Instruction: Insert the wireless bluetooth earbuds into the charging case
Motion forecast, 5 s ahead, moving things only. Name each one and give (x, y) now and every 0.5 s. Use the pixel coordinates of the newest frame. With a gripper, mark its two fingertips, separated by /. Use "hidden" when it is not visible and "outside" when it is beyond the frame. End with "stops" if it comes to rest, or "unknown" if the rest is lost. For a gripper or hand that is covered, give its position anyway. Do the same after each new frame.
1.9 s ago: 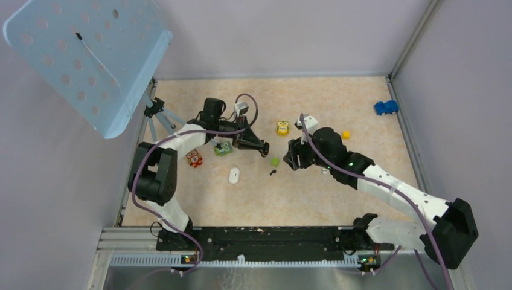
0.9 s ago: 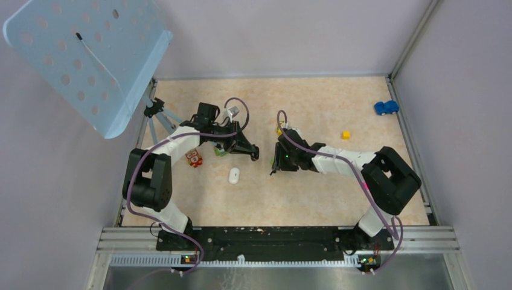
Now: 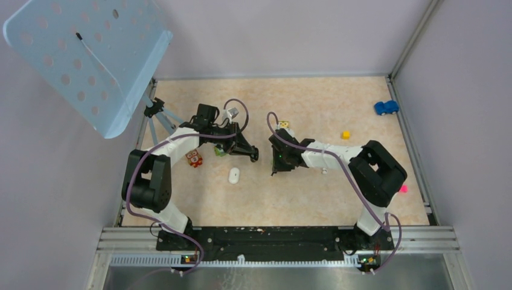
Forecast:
black earbud: (274, 173) (277, 174) hidden hidden hidden hidden (301, 158) (289, 149) (278, 141) (278, 135) (276, 134)
black charging case: (254, 155) (254, 155) (255, 154) (256, 154) (256, 154) (256, 154) (257, 153) (264, 151) (270, 149) stops
robot's left gripper: (253, 153)/(254, 151) (253, 153)/(254, 151) (253, 153)/(255, 151) (254, 152)/(255, 151) (254, 152)/(255, 150) (254, 152)/(256, 151) (254, 153)/(256, 151) (260, 157)/(262, 156) (268, 147)/(268, 145) (268, 145)/(268, 143) (267, 143)/(267, 141)
robot's right gripper: (273, 170)/(277, 170) (277, 170)/(278, 170) (293, 164)/(294, 164) (303, 155)/(307, 154) (305, 153)/(310, 153) (303, 156)/(307, 157) (303, 156)/(305, 156) (296, 144)/(297, 144) (279, 137)/(280, 136) (280, 130)/(281, 129) (277, 131)/(278, 130)

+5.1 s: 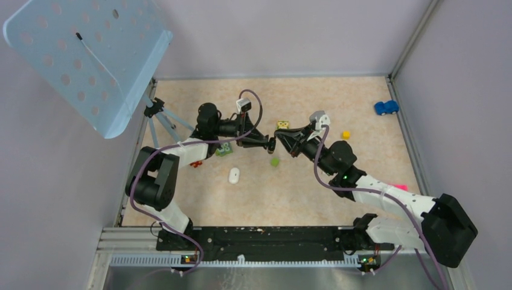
robot's right gripper: (276, 131)/(277, 130) (274, 132)/(275, 131) (274, 131)/(275, 130) (274, 128)/(276, 127) (275, 128)/(276, 127) (275, 132)/(276, 131) (274, 137)/(275, 136) (273, 142)/(283, 133) (277, 138)/(289, 131) (288, 127)/(290, 127) (279, 136)/(280, 136)

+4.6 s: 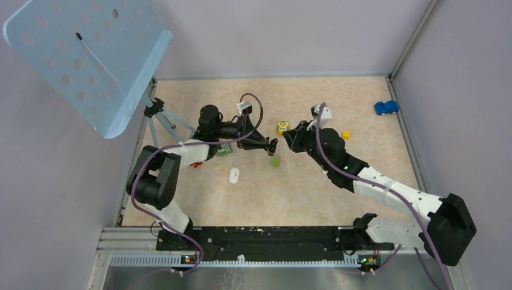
robot's right gripper: (284, 131)/(286, 131) (278, 136)/(279, 136) (277, 136)/(277, 136) (276, 139)/(276, 139) (276, 140)/(277, 140) (275, 141)/(278, 139) (276, 140)/(276, 140) (274, 143)/(274, 143) (276, 135)/(282, 132) (273, 144)/(278, 138) (273, 142)/(276, 138)

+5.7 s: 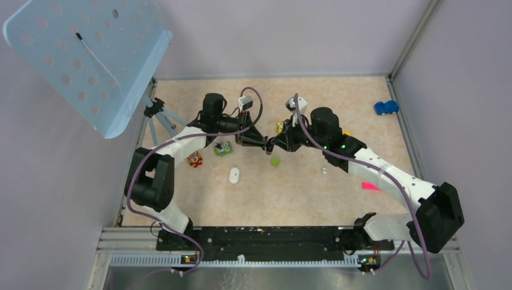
black charging case: (270, 146) (269, 145) (269, 145) (269, 145) (270, 142) (281, 121) (277, 110) (269, 112) (266, 117) stops
robot's left gripper: (266, 144)/(267, 142) (267, 143)/(267, 141) (267, 143)/(267, 141) (267, 143)/(267, 141) (267, 142)/(267, 140) (278, 118)/(279, 117) (275, 107)/(276, 106) (266, 113)/(267, 111) (263, 118)/(264, 116) (255, 118)/(266, 110) (256, 154)/(275, 158)
robot's right gripper: (272, 140)/(273, 139) (272, 140)/(274, 140) (269, 141)/(275, 139) (270, 141)/(279, 138) (300, 136)/(308, 138) (315, 138)/(324, 141) (322, 140)/(332, 144) stops

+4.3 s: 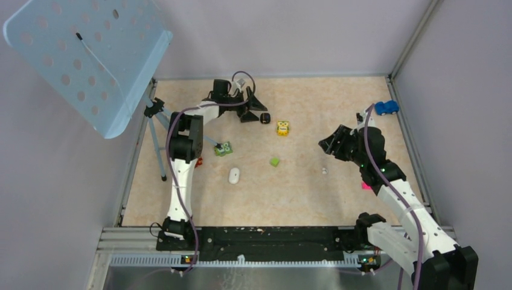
white charging case: (234, 175) (234, 175) (234, 175) (234, 175) (239, 175) (262, 161) (272, 154) (270, 153) (267, 152) (272, 153) (280, 154)
robot's left gripper: (259, 118)/(266, 109) (262, 134)/(279, 134) (224, 166)/(246, 170) (223, 176)/(241, 178) (236, 174)/(245, 175) (265, 155)/(272, 157) (272, 152)/(278, 155) (270, 150)/(276, 154) (268, 149)/(274, 154) (264, 141)/(278, 151) (263, 144)/(271, 146)
robot's right gripper: (321, 142)/(330, 145) (320, 144)/(330, 147) (320, 142)/(330, 145) (317, 142)/(325, 144) (315, 141)/(324, 144) (299, 137)/(305, 139) (281, 140)/(287, 144) (273, 141)/(278, 145) (269, 146)/(270, 148) (272, 144)/(272, 145) (284, 147)/(285, 148)

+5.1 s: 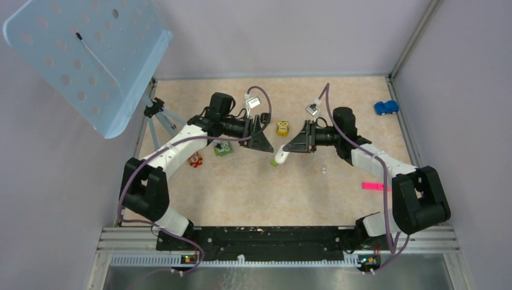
white charging case: (282, 155) (281, 147) (281, 145) (282, 141) (282, 139) (280, 138) (281, 142) (283, 150) (280, 151) (289, 152) (307, 161)
robot's left gripper: (267, 149)/(273, 149) (276, 151)/(278, 151) (279, 149)/(279, 149) (280, 145)/(281, 144) (280, 143)/(281, 142) (277, 142)/(278, 141) (270, 133)/(273, 131) (263, 136)/(271, 137) (268, 143)/(278, 161) (265, 132)/(280, 147) (253, 137)/(271, 144)
robot's right gripper: (284, 148)/(284, 149) (283, 141)/(283, 141) (283, 140)/(283, 140) (284, 139)/(285, 141) (282, 137)/(282, 137) (282, 136)/(282, 136) (283, 140)/(284, 141) (286, 146)/(287, 147) (281, 147)/(282, 149) (287, 148)/(289, 150) (309, 159)/(311, 160)

